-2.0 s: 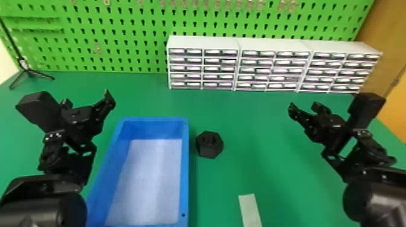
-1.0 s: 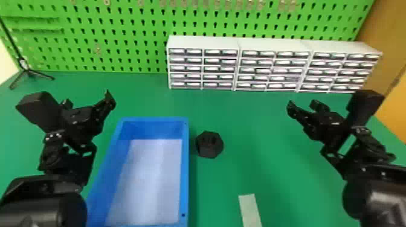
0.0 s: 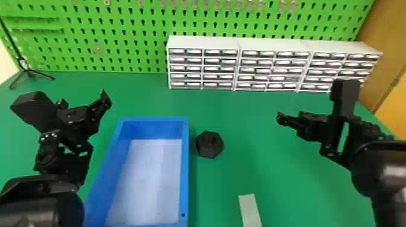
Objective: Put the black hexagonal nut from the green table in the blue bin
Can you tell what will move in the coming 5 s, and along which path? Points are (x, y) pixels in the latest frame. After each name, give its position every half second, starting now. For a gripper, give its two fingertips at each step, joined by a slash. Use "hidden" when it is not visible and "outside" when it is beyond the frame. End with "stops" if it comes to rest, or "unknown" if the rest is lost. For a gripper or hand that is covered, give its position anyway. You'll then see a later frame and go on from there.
robot's right gripper: (278, 114)/(297, 113) (264, 122)/(284, 120) (254, 127)/(274, 123) (247, 128)/(267, 123) (241, 129)/(261, 123) (240, 130)/(260, 124) (240, 130)/(260, 124) (241, 130)/(261, 124) (238, 131)/(256, 125) (232, 129)/(250, 124) (221, 133)/(238, 127)

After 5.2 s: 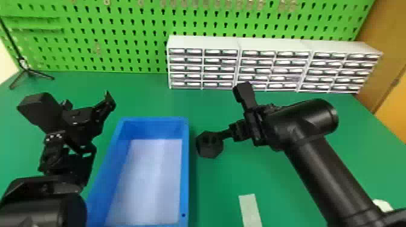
robot's right gripper: (217, 135)/(233, 129) (215, 135)/(231, 128) (214, 133)/(229, 127) (213, 135)/(228, 129) (213, 137)/(228, 130) (213, 138)/(227, 132) (213, 142)/(228, 135) (214, 143)/(227, 137) (214, 143)/(227, 136) (212, 136)/(226, 130) (212, 135)/(226, 128)

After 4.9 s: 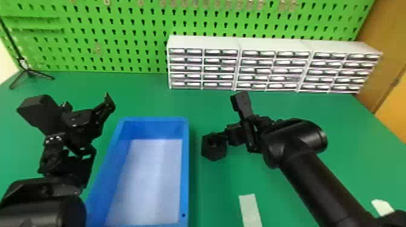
black hexagonal nut: (214, 146) (214, 146) (215, 148) (216, 148) (217, 146) (220, 137) (227, 116) (236, 88) (212, 87) (173, 104) (154, 120)
robot's right gripper: (212, 134)/(226, 128) (214, 139)/(227, 133) (215, 142)/(229, 135) (216, 143)/(229, 137) (219, 143)/(225, 139) (219, 135)/(226, 132) (228, 111)/(235, 108) (248, 75)/(257, 74) (220, 75)/(227, 75) (178, 96)/(185, 95) (157, 111)/(165, 108)

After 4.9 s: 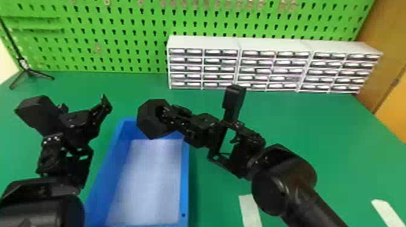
black hexagonal nut: (156, 119) (146, 124) (142, 145) stops
robot's right gripper: (161, 109)/(169, 107) (150, 114)/(160, 111) (148, 124)/(173, 115) (152, 122)/(177, 113) (195, 109)/(219, 103) (230, 101)/(255, 98) (266, 107)/(292, 107) (288, 109)/(316, 111) (300, 111)/(328, 115) stops

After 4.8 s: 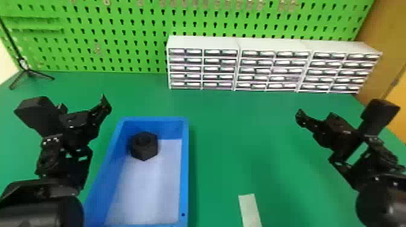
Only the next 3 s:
robot's right gripper: (298, 110)/(327, 113) (291, 111)/(318, 114) (286, 111)/(313, 114) stops

